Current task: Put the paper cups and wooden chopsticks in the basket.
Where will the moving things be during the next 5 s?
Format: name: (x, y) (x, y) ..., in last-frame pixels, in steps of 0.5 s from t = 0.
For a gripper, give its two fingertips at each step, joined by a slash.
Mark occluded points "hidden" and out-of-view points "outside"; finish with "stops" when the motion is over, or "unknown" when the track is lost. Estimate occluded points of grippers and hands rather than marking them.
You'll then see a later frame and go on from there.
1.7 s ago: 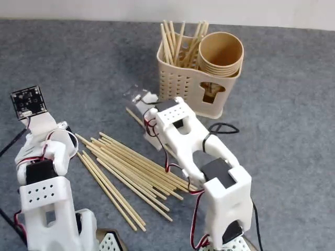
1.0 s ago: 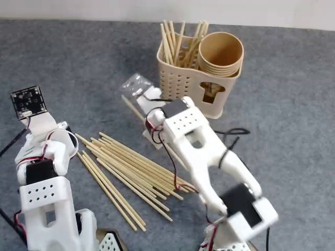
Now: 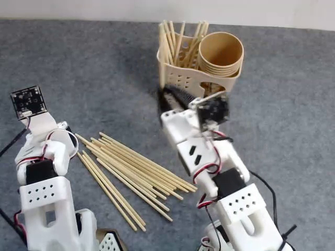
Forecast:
wooden chopstick: (163, 88) (181, 50) (190, 32) (183, 44) (176, 56) stops
wooden chopstick: (140, 156) (140, 156) (140, 156) (140, 156) (140, 156) (140, 156) (140, 156) (141, 154) (143, 148) (144, 148) (146, 147)
wooden chopstick: (155, 165) (155, 165) (155, 165) (155, 165) (155, 165) (155, 165) (155, 165) (156, 164) (157, 162) (158, 161) (161, 159)
right gripper: (160, 88)/(166, 86) (179, 45)/(186, 44) (188, 21)/(198, 20) (183, 27)/(196, 24) (177, 33)/(194, 28) (165, 82)/(178, 76) (152, 130)/(162, 124) (146, 160)/(152, 153) stops

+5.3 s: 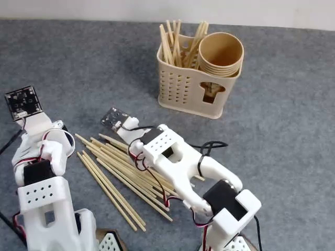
wooden chopstick: (147, 159) (147, 158) (145, 149) (146, 133) (149, 111) (160, 75) (172, 41) (175, 33) (174, 51) (173, 59) (173, 60)
wooden chopstick: (151, 160) (151, 159) (149, 151) (150, 135) (152, 114) (161, 78) (173, 44) (176, 36) (175, 52) (175, 59) (174, 59)
right gripper: (146, 162)/(150, 157) (147, 161)/(150, 157) (144, 152)/(148, 148) (145, 136)/(150, 132) (146, 112)/(153, 110) (154, 72)/(162, 71) (166, 33)/(175, 33) (170, 19)/(178, 18) (172, 22)/(182, 19) (165, 45)/(176, 41) (152, 81)/(163, 76)

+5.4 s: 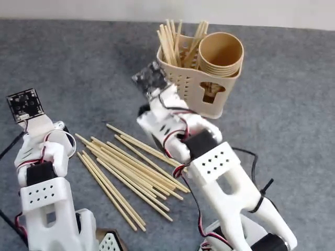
wooden chopstick: (146, 146) (146, 146) (146, 146) (146, 146) (147, 145) (147, 144) (149, 130) (154, 106) (163, 77) (175, 44) (180, 40)
right gripper: (141, 109)/(152, 104) (148, 144)/(156, 137) (149, 150)/(156, 143) (149, 151)/(155, 145) (149, 150)/(154, 145) (149, 148)/(152, 144) (151, 136)/(154, 133) (154, 112)/(159, 109) (160, 82)/(166, 81) (171, 45)/(178, 45) (180, 28)/(190, 27)

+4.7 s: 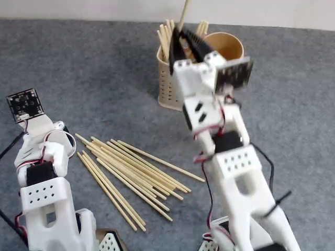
wooden chopstick: (179, 30) (181, 47) (179, 56) stops
wooden chopstick: (161, 161) (161, 161) (161, 161) (161, 161) (161, 161) (161, 161) (163, 163) (163, 154) (162, 145) (163, 141) (162, 135)
right gripper: (175, 28)/(183, 29) (184, 27)/(195, 26) (190, 20)/(205, 18) (159, 65)/(174, 61) (149, 134)/(159, 128) (152, 158)/(159, 151) (156, 161)/(160, 157) (156, 152)/(159, 148) (155, 141)/(158, 138) (152, 131)/(158, 129) (152, 123)/(158, 120)

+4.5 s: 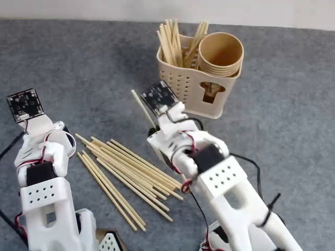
wooden chopstick: (163, 141) (162, 135) (163, 126) (171, 104) (183, 60) (185, 42) (183, 63) stops
right gripper: (152, 131)/(158, 128) (152, 122)/(158, 120) (154, 113)/(161, 111) (166, 93)/(174, 92) (179, 49)/(187, 49) (182, 31)/(189, 31) (183, 25)/(195, 21) (175, 38)/(189, 34) (144, 105)/(156, 100) (145, 159)/(153, 152) (145, 168)/(152, 161)

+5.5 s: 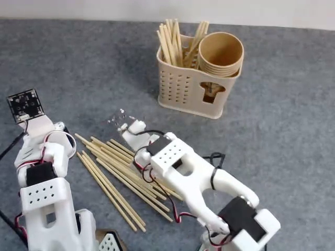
wooden chopstick: (151, 165) (150, 166) (148, 164) (155, 150) (161, 138) (175, 119) (185, 87) (185, 64) (186, 41) (183, 36) (175, 59)
wooden chopstick: (147, 167) (147, 167) (146, 166) (153, 152) (160, 139) (174, 120) (183, 88) (184, 65) (184, 42) (180, 39) (169, 66)
right gripper: (146, 169)/(152, 162) (145, 169)/(150, 164) (146, 167)/(149, 163) (151, 151)/(155, 148) (155, 135)/(162, 132) (170, 114)/(177, 113) (180, 80)/(188, 80) (180, 57)/(188, 57) (181, 34)/(188, 35) (181, 20)/(190, 20) (182, 20)/(193, 17)

